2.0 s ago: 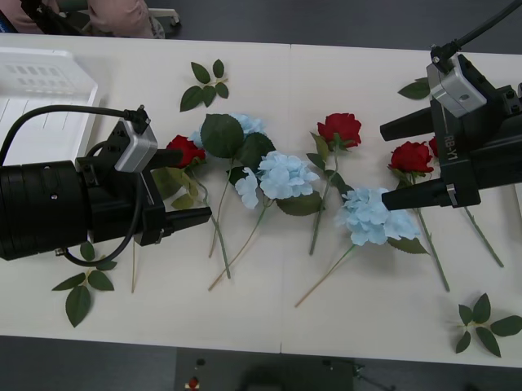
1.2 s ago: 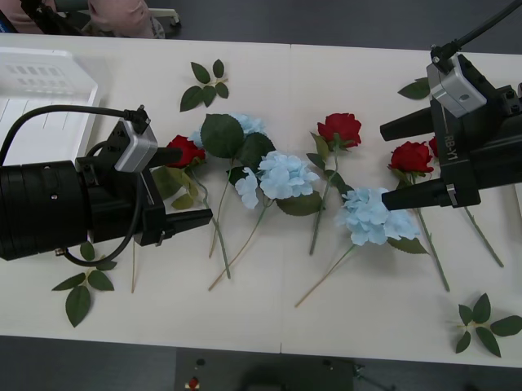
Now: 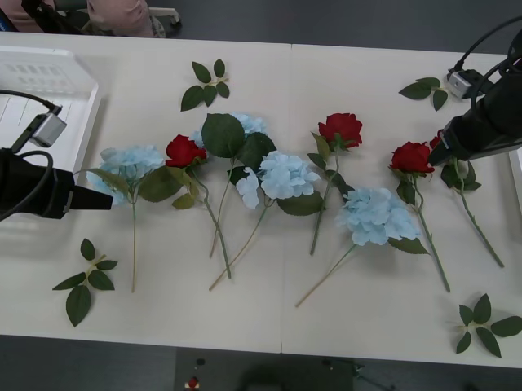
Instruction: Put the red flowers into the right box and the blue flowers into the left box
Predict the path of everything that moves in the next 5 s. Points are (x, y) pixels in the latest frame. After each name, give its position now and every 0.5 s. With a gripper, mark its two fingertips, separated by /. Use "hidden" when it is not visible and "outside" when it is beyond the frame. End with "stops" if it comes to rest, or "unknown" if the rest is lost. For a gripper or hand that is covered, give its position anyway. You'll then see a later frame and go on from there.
blue hydrangea: (133, 194) (133, 194) (107, 160) (80, 125) (54, 91) (38, 88) (26, 87) (26, 98) (26, 102) stops
robot's left gripper: (104, 203)/(77, 196) (152, 194)/(115, 195) (158, 190)/(120, 189) (138, 186)/(133, 185) (46, 101)/(44, 100) outside (16, 81)/outside (69, 102)/(29, 67) (199, 153)/(162, 158) (213, 179)/(175, 181) (210, 178)/(177, 171)
robot's right gripper: (436, 161)/(482, 149) (444, 159)/(490, 150) (450, 174)/(495, 162) (447, 178)/(481, 170) (465, 169)/(465, 169) (487, 140)/(488, 140) outside outside outside (455, 174)/(495, 171) (402, 184)/(438, 186)

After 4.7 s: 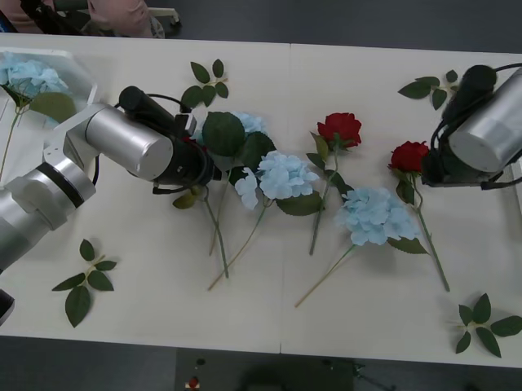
red rose: (193, 183) (186, 183) (178, 172) (223, 91) (314, 65) (404, 72) (408, 75) stops
red rose: (415, 187) (420, 187) (424, 186) (425, 180) hidden hidden hidden hidden hidden hidden hidden
robot's left gripper: (218, 175)/(180, 174) (203, 176)/(184, 170) (191, 167)/(190, 167) (190, 87)/(190, 87) (353, 14)/(352, 14) (433, 15)/(432, 15) (439, 13)/(438, 13) stops
robot's right gripper: (429, 180)/(468, 178) (405, 184)/(441, 186) (416, 184)/(451, 187) (424, 173)/(424, 173) (496, 146)/(496, 146) outside outside outside (497, 109)/outside (415, 173)/(435, 148) (369, 184)/(385, 153)

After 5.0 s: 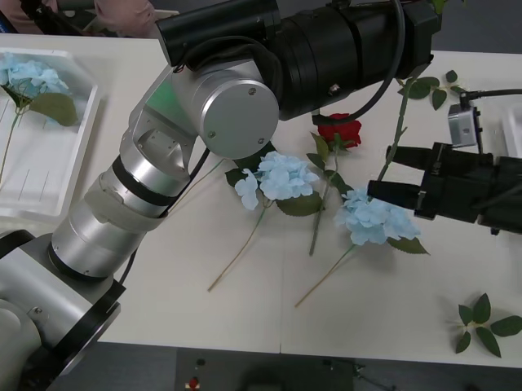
blue hydrangea with dark leaves: (229, 148) (229, 148) (229, 148) (229, 148) (229, 148) (229, 148) (229, 148) (219, 133) (75, 64) (10, 125) (3, 148)
red rose: (408, 75) (408, 71) (408, 66) (409, 65) (471, 55) hidden hidden hidden hidden hidden hidden
robot's left gripper: (439, 13)/(438, 13) (439, 13)/(438, 13) (439, 13)/(438, 13) (471, 12)/(411, 14) (359, 51)/(314, 56) (212, 186)/(182, 167) (240, 176)/(214, 151) (225, 157)/(222, 154) (60, 48)/(60, 48) outside outside
robot's right gripper: (369, 184)/(385, 153) (327, 172)/(339, 150) (326, 147)/(326, 147) (326, 148)/(326, 147) (400, 158)/(400, 157) outside outside outside (483, 180)/(515, 197) (415, 216)/(449, 245) (353, 251)/(385, 278)

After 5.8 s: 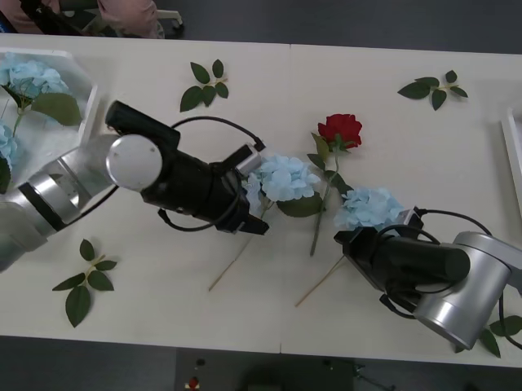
blue hydrangea: (273, 195) (248, 172) (224, 149) (147, 94) (24, 110) (38, 137) stops
blue hydrangea: (370, 228) (374, 215) (377, 202) (386, 169) (361, 110) (276, 47) (257, 44) (243, 41) (235, 36) (237, 37) (88, 42)
robot's left gripper: (261, 222)/(243, 192) (282, 231)/(261, 203) (273, 212)/(271, 208) (132, 116)/(132, 116) outside (19, 144)/(7, 105) (129, 136)/(110, 97) (293, 193)/(271, 169) (287, 161)/(284, 158) (268, 150)/(268, 150) (8, 114)/(8, 114)
robot's right gripper: (338, 238)/(364, 266) (343, 244)/(364, 262) (359, 251)/(359, 251) (376, 197)/(376, 197) (362, 137)/(362, 137) (266, 75)/(266, 75) (228, 63)/(228, 63) (238, 63)/(238, 63) (235, 64)/(235, 64) (218, 60)/(234, 64) (251, 122)/(278, 134)

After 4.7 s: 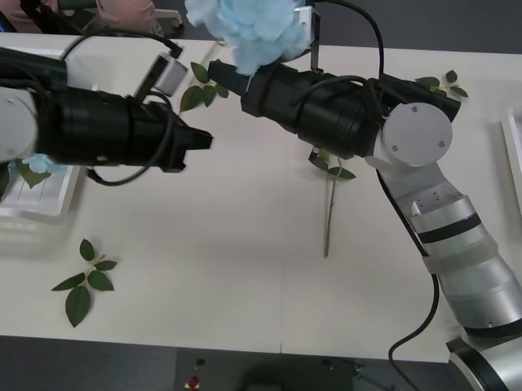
blue hydrangea: (29, 102) (29, 102) (26, 105) (21, 110) stops
blue hydrangea with dark leaves: (5, 155) (5, 155) (4, 161) (3, 171) hidden hidden hidden hidden hidden hidden hidden
blue hydrangea: (34, 138) (34, 138) (32, 142) (29, 148) hidden hidden hidden hidden hidden hidden hidden
blue hydrangea: (241, 39) (61, 78) (25, 155) (33, 190) (33, 189) (33, 189) (33, 189) hidden hidden hidden hidden
red rose: (334, 160) (334, 160) (334, 160) (334, 160) (342, 159) (396, 117) (436, 86) hidden hidden hidden (499, 152)
white plastic box: (42, 132) (42, 132) (41, 136) (39, 143) stops
robot's left gripper: (212, 140)/(212, 140) outside outside outside (172, 128)/(137, 91) (222, 196)/(196, 151) (261, 175)/(232, 131) stops
robot's right gripper: (210, 64)/(237, 69) (303, 130)/(342, 144) (325, 138)/(368, 143) (324, 155)/(364, 159) (341, 165)/(360, 167) (360, 149)/(361, 149) outside outside outside outside (494, 130)/(520, 105)

